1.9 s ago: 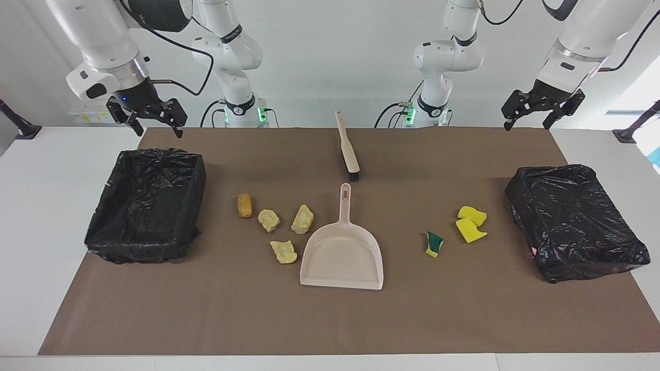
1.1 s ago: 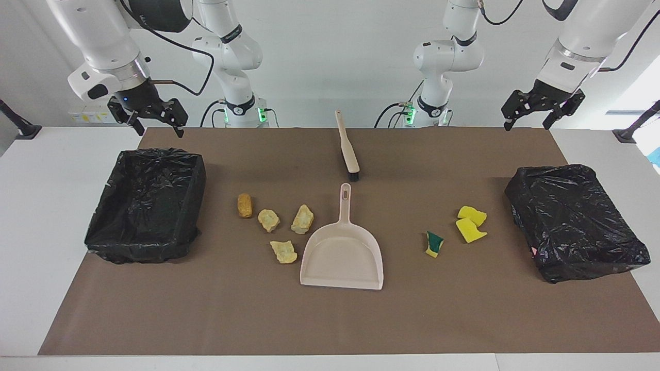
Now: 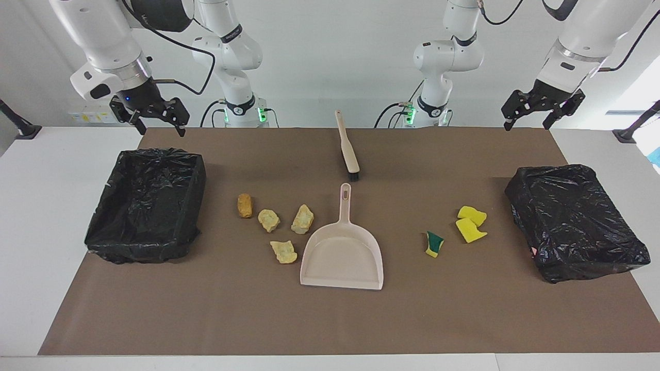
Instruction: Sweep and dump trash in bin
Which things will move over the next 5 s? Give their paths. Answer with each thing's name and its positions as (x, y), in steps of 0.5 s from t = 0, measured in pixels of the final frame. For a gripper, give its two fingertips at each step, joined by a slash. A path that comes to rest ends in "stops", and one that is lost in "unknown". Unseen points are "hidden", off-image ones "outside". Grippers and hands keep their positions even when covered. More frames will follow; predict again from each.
robot's left gripper: (509, 128)/(546, 126) (509, 128)/(546, 126) (509, 128)/(546, 126) (509, 128)/(546, 126) (509, 128)/(546, 126) (509, 128)/(546, 126) (509, 128)/(546, 126) (509, 128)/(546, 126) (498, 126)/(535, 126) (479, 130)/(514, 132) (431, 127)/(463, 132)

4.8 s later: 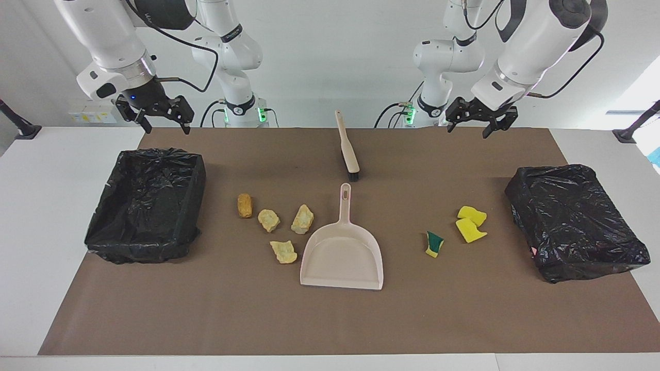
beige hand brush: (349, 149) (349, 149) (349, 149) (349, 149) (349, 150) (350, 151) (353, 152) (368, 157) (427, 177) (473, 188) (494, 192)
robot's left gripper: (451, 130)/(483, 135) (391, 118)/(421, 122) (342, 125)/(367, 127) (328, 132)/(351, 132) (323, 134)/(345, 134) (327, 133)/(343, 133) (338, 135)/(344, 135) (352, 134)/(359, 133) (424, 154)/(432, 155) (465, 167)/(473, 167) (480, 172)/(488, 171)
robot's right gripper: (151, 131)/(187, 132) (153, 130)/(188, 131) (153, 129)/(188, 130) (153, 129)/(188, 130) (153, 130)/(188, 131) (153, 130)/(188, 131) (172, 137)/(207, 136) (219, 163)/(252, 163) (276, 188)/(306, 190) (322, 190)/(351, 194) (336, 206)/(364, 209)

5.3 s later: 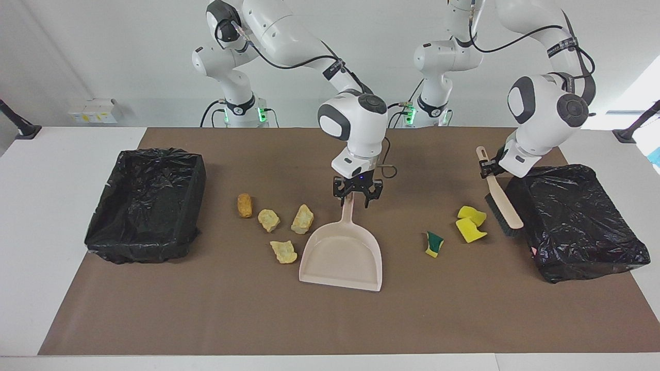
beige dustpan: (341, 250) (348, 251) (341, 249) (348, 232) (356, 222) (350, 220) (353, 218) (356, 214) stops
beige hand brush: (500, 196) (496, 195) (495, 194) (493, 192) (490, 194) (490, 197) (483, 198) (466, 204) (435, 207) (394, 198) (369, 186)
yellow sponge piece: (472, 215) (472, 215) (472, 215) (472, 215) (472, 215) (472, 215) (468, 216) (450, 216) (418, 214) (382, 203) (360, 193)
notched yellow sponge piece: (470, 231) (470, 231) (470, 231) (470, 231) (470, 231) (470, 231) (468, 231) (454, 236) (423, 245) (390, 246) (389, 242)
green and yellow sponge piece: (434, 243) (434, 243) (434, 243) (434, 243) (434, 243) (434, 243) (434, 243) (429, 245) (403, 255) (375, 268) (375, 268)
robot's left gripper: (484, 177)/(491, 176) (481, 177)/(488, 176) (480, 175)/(487, 174) (476, 174)/(483, 173) (472, 178)/(479, 176) (474, 181)/(481, 179) (469, 182)/(476, 180) (446, 187)/(453, 186) (423, 188)/(431, 188) (389, 178)/(397, 178) (360, 163)/(367, 164)
robot's right gripper: (343, 205)/(365, 207) (346, 206)/(356, 207) (338, 201)/(348, 202) (327, 185)/(337, 183) (319, 186)/(325, 180) (309, 202)/(312, 194) (312, 208)/(313, 200) stops

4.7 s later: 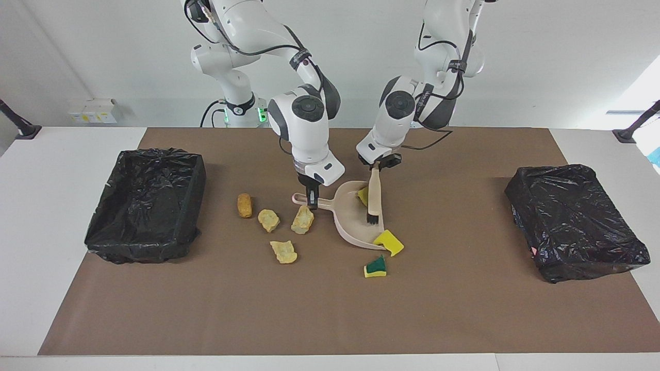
beige dustpan: (356, 212) (355, 211) (353, 211) (349, 210) (324, 205) (298, 212) (285, 220) (289, 211) (297, 204) (298, 212) (297, 224)
beige hand brush: (374, 191) (363, 181) (391, 201) (386, 223) (392, 245) (395, 258) (400, 263) (407, 261) (400, 253) (382, 247) (367, 242)
yellow sponge piece: (366, 196) (355, 191) (370, 199) (367, 198) (344, 193) (320, 203) (307, 213) (311, 205) (318, 200) (319, 209) (320, 219)
notched yellow sponge piece: (389, 242) (389, 241) (388, 241) (385, 241) (361, 236) (337, 243) (323, 253) (322, 254) (322, 254) (323, 255) (328, 252)
green and yellow sponge piece: (375, 268) (375, 268) (375, 268) (375, 268) (375, 268) (374, 269) (378, 271) (387, 272) (382, 267) (364, 260) (349, 255)
squarish pale yellow food scrap: (284, 251) (284, 251) (284, 251) (284, 251) (284, 251) (282, 252) (278, 251) (274, 248) stops
robot's left gripper: (372, 170)/(379, 170) (359, 159)/(367, 160) (390, 176)/(398, 178) (395, 201)/(403, 205) (410, 226)/(417, 232) (412, 241)/(418, 247) (414, 245)/(420, 250) (421, 236)/(429, 240) (405, 227)/(413, 230) (384, 222)/(392, 226) (377, 222)/(384, 225)
robot's right gripper: (313, 209)/(313, 201) (313, 208)/(312, 200) (310, 208)/(310, 200) (309, 208)/(309, 199) (289, 205)/(289, 196) (254, 204)/(256, 195) (239, 205)/(243, 197) (246, 192)/(249, 183) (261, 182)/(265, 173) (248, 188)/(253, 180) (254, 202)/(259, 194)

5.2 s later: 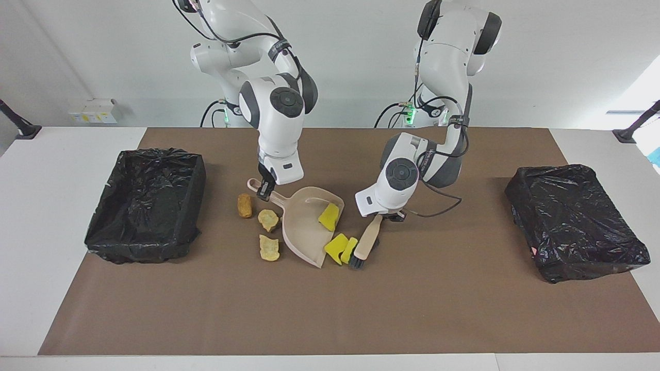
beige dustpan: (307, 222) (328, 214) (337, 214) (337, 215) (338, 215) (341, 218) (339, 218) (335, 217) (332, 216) (311, 207) (263, 199)
beige hand brush: (368, 238) (364, 228) (357, 221) (358, 212) (360, 205) (352, 195) (349, 188) (357, 182) (365, 173) (379, 163) (364, 161)
yellow sponge piece: (329, 216) (349, 207) (353, 205) (350, 203) (350, 201) (355, 206) (354, 206) (347, 204) (345, 203) (325, 193) (279, 184)
notched yellow sponge piece: (336, 247) (334, 235) (331, 225) (331, 223) (333, 222) (331, 221) (331, 221) (329, 221) (325, 222) (305, 214) (255, 207)
green and yellow sponge piece: (349, 250) (346, 239) (340, 228) (341, 222) (341, 217) (335, 212) (332, 206) (334, 208) (332, 210) (311, 201) (263, 192)
robot's left gripper: (376, 214)/(383, 218) (373, 204)/(380, 207) (367, 197)/(374, 200) (367, 186)/(374, 189) (368, 176)/(376, 179) (357, 166)/(365, 168) (350, 155)/(358, 157) (358, 154)/(366, 155) (363, 145)/(371, 146) (378, 131)/(386, 132) (356, 137)/(363, 137)
robot's right gripper: (266, 200)/(270, 192) (286, 193)/(289, 185) (297, 196)/(300, 187) (296, 201)/(298, 192) (294, 207)/(295, 198) (295, 211)/(296, 202) (292, 213)/(293, 205) (288, 214)/(289, 206) (287, 215)/(288, 206) (266, 208)/(266, 199) (209, 198)/(211, 189)

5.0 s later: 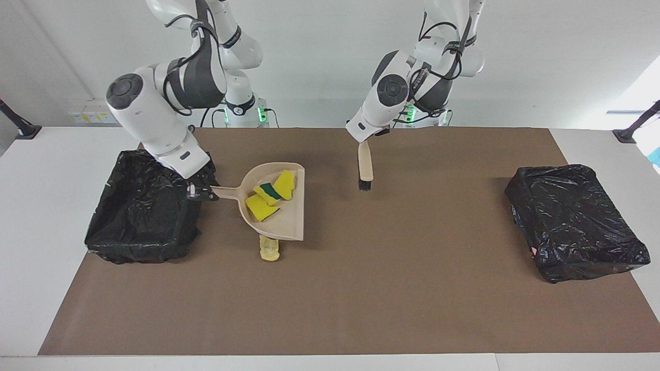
beige dustpan: (269, 200) (199, 194) (146, 182) (109, 178) (109, 181) (86, 165) (126, 178) (166, 209) (222, 240) (292, 248) (348, 250)
beige hand brush: (365, 161) (350, 163) (345, 161) (343, 160) stops
yellow sponge piece: (285, 184) (220, 180) (170, 171) (138, 170) (145, 178) (134, 188) (134, 189) hidden (134, 189) stops
notched yellow sponge piece: (261, 207) (192, 201) (140, 188) (106, 186) (134, 212) (134, 212) (134, 212) hidden (134, 212) stops
green and yellow sponge piece: (268, 193) (200, 187) (149, 176) (118, 176) (149, 196) (151, 204) (151, 204) hidden (151, 204) stops
robot's left gripper: (358, 136)/(365, 137) (340, 143)/(347, 143) (336, 142)/(343, 142) (333, 141)/(348, 141) (339, 138)/(364, 138) (393, 148)/(423, 146) (485, 146)/(518, 143) (525, 132)/(559, 128) stops
robot's right gripper: (215, 199)/(216, 189) (141, 187)/(145, 177) (73, 169)/(78, 160) (43, 161)/(47, 152) (48, 164)/(52, 153) (23, 138)/(28, 127) (65, 144)/(72, 135) (122, 163)/(134, 157) (200, 190)/(213, 187) (285, 193)/(296, 193) (341, 203)/(352, 202)

